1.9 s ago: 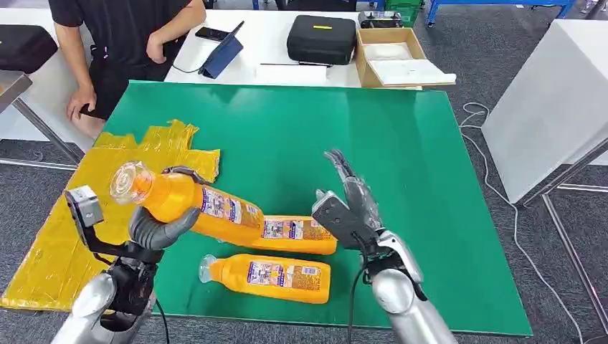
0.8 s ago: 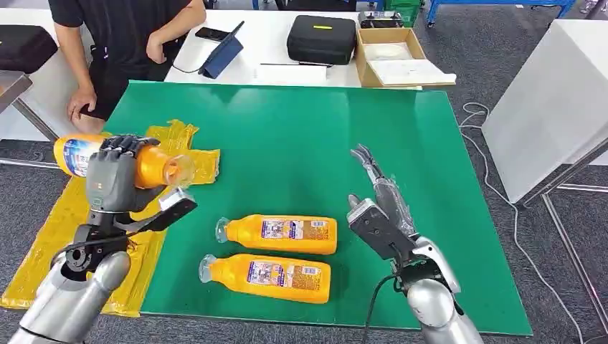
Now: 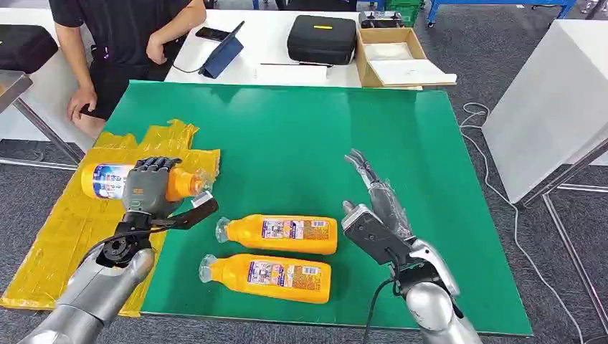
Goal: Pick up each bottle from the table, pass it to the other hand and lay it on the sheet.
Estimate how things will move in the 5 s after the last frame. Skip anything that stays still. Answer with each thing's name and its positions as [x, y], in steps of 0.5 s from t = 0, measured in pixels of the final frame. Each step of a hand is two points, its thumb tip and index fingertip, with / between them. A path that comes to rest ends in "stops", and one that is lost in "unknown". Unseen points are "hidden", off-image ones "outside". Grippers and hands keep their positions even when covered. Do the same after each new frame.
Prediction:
orange detergent bottle: [145, 182] [186, 180] [183, 198] [184, 194] [136, 138] [84, 53] [19, 3] hidden hidden hidden hidden
left robot hand: [182, 200]/[178, 161] [200, 195]/[183, 144] [143, 163]/[153, 123] [63, 179]/[82, 143] [31, 206]/[51, 163] [29, 206]/[51, 162] [25, 205]/[49, 159] [20, 201]/[45, 157] [13, 187]/[37, 145] [8, 184]/[33, 143] [5, 186]/[27, 144]
right robot hand: [346, 202]/[345, 157] [347, 207]/[346, 161] [344, 214]/[354, 167] [318, 265]/[333, 196] [310, 293]/[303, 224] [292, 286]/[288, 227] [274, 282]/[274, 231] [264, 297]/[259, 243] [271, 304]/[256, 249] [277, 308]/[263, 257] [279, 304]/[269, 255]
human hand on the left: [91, 109]/[77, 120] [91, 109]/[77, 120] [101, 90]/[93, 103] [166, 166]/[144, 178] [124, 113]/[105, 129] [76, 46]/[77, 57] [9, 9]/[21, 16] outside [46, 18]/[40, 29] [99, 110]/[86, 124] [99, 112]/[88, 125]

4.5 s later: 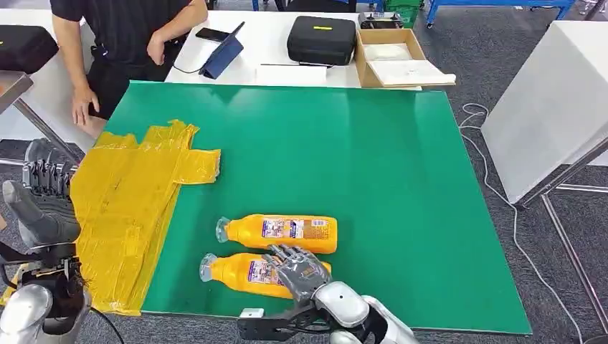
orange detergent bottle: [268, 277] [270, 275] [272, 274] [273, 272] [273, 269] [276, 240] [268, 213] [252, 198] [238, 185] [238, 176] [240, 179]
left robot hand: [8, 184]/[33, 143] [5, 186]/[27, 144] [2, 187]/[22, 145] [0, 188]/[18, 146] [0, 187]/[24, 146] [10, 191]/[37, 151] [56, 197]/[76, 156] [123, 202]/[129, 158] [175, 206]/[171, 161] [173, 205]/[172, 165] [171, 206]/[175, 169]
right robot hand: [277, 308]/[263, 257] [279, 304]/[269, 255] [281, 300]/[274, 254] [284, 297]/[280, 253] [289, 295]/[285, 251] [304, 277]/[298, 224] [302, 255]/[293, 197] [284, 238]/[275, 184] [267, 222]/[260, 171] [260, 217]/[257, 158] [258, 220]/[258, 159]

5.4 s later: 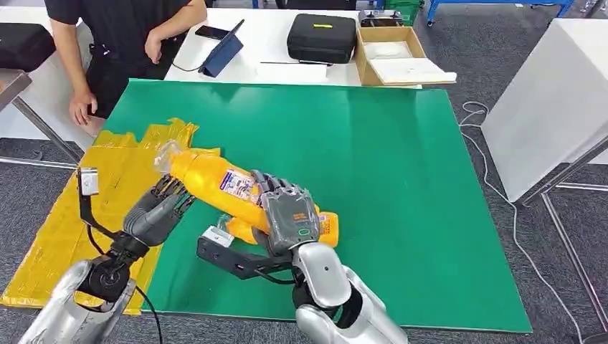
orange detergent bottle: [236, 191] [227, 190] [223, 183] [221, 178] [218, 173] [216, 176] [212, 172] [212, 167] [213, 165] stops
left robot hand: [176, 198]/[173, 171] [196, 186]/[198, 148] [208, 193]/[211, 151] [216, 199]/[216, 154] [217, 191]/[221, 147] [210, 178]/[215, 133] [209, 166]/[214, 123] [210, 157]/[213, 122] [214, 153]/[217, 122] [218, 153]/[221, 122] [219, 154]/[223, 124]
right robot hand: [256, 231]/[254, 171] [248, 230]/[246, 171] [243, 225]/[242, 165] [241, 220]/[243, 158] [238, 218]/[240, 155] [234, 221]/[238, 159] [233, 218]/[235, 155] [234, 216]/[239, 152] [235, 216]/[244, 150] [225, 220]/[245, 146] [226, 220]/[246, 147]

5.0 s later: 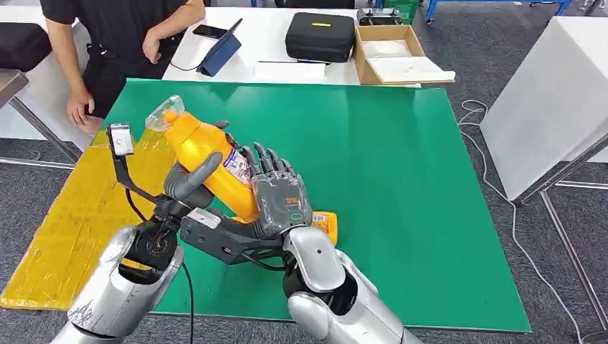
orange detergent bottle: [218, 165] [218, 165] [201, 177] [181, 182] [156, 178] [131, 173] [152, 202] [158, 205] [201, 177] [198, 190] [161, 167]
left robot hand: [219, 154]/[223, 124] [216, 157]/[221, 123] [192, 163]/[195, 131] [173, 172]/[172, 139] [163, 182]/[152, 145] [152, 193]/[133, 152] [179, 219]/[177, 180] [181, 224]/[183, 182] [196, 207]/[185, 158] [200, 201]/[184, 156] [136, 186]/[140, 142]
right robot hand: [226, 220]/[246, 147] [232, 206]/[262, 159] [277, 198]/[307, 150] [323, 198]/[347, 147] [370, 209]/[382, 151] [417, 220]/[416, 155] [404, 225]/[400, 161] [400, 227]/[395, 164] [395, 229]/[390, 168] [389, 231]/[386, 169] [367, 234]/[369, 178]

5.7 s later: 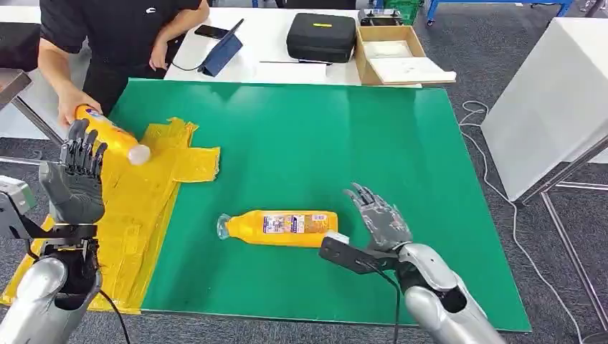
orange detergent bottle: [110, 134] [97, 71] hidden hidden hidden hidden hidden hidden hidden hidden hidden
orange detergent bottle: [280, 228] [280, 228] [280, 228] [280, 228] [280, 228] [280, 228] [281, 227] [285, 224] [288, 220] [290, 218] [296, 204]
left robot hand: [45, 164]/[78, 122] [45, 167]/[80, 122] [44, 167]/[81, 124] [38, 173]/[73, 129] [32, 178]/[67, 132] [31, 180]/[67, 132] [38, 172]/[76, 125] [38, 170]/[77, 122] [36, 169]/[78, 121] [41, 170]/[83, 122] [61, 179]/[105, 137]
right robot hand: [334, 238]/[345, 191] [303, 238]/[307, 192] [299, 246]/[301, 200] [304, 250]/[305, 204] [303, 249]/[303, 203] [302, 247]/[302, 200] [310, 245]/[312, 204] [316, 243]/[318, 206] [322, 241]/[322, 206] [324, 239]/[324, 205] [335, 230]/[334, 191]
human hand on the left: [100, 109]/[74, 124] [98, 53]/[104, 76] [59, 11]/[55, 21] outside outside outside outside outside outside outside outside

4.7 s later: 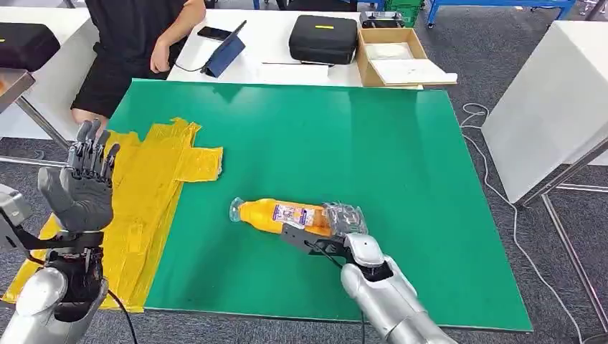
orange detergent bottle: [291, 218] [300, 195] [310, 172] [276, 165] [242, 159] [222, 159] [222, 162] [217, 159] [195, 162] [173, 166] [155, 169]
left robot hand: [43, 170]/[85, 123] [74, 185]/[119, 146] [105, 200]/[152, 170] [136, 200]/[160, 168] [168, 200]/[167, 166] [188, 195]/[171, 161] [195, 186]/[179, 156] [200, 181]/[184, 152] [198, 179]/[183, 150] [195, 177]/[182, 147] [193, 175]/[181, 145]
right robot hand: [325, 239]/[325, 204] [342, 224]/[340, 181] [359, 210]/[355, 159] [332, 203]/[326, 153] [306, 197]/[296, 148] [287, 197]/[275, 148] [284, 201]/[273, 155] [278, 200]/[269, 156] [261, 204]/[251, 159] [244, 208]/[232, 162] [231, 211]/[218, 164]

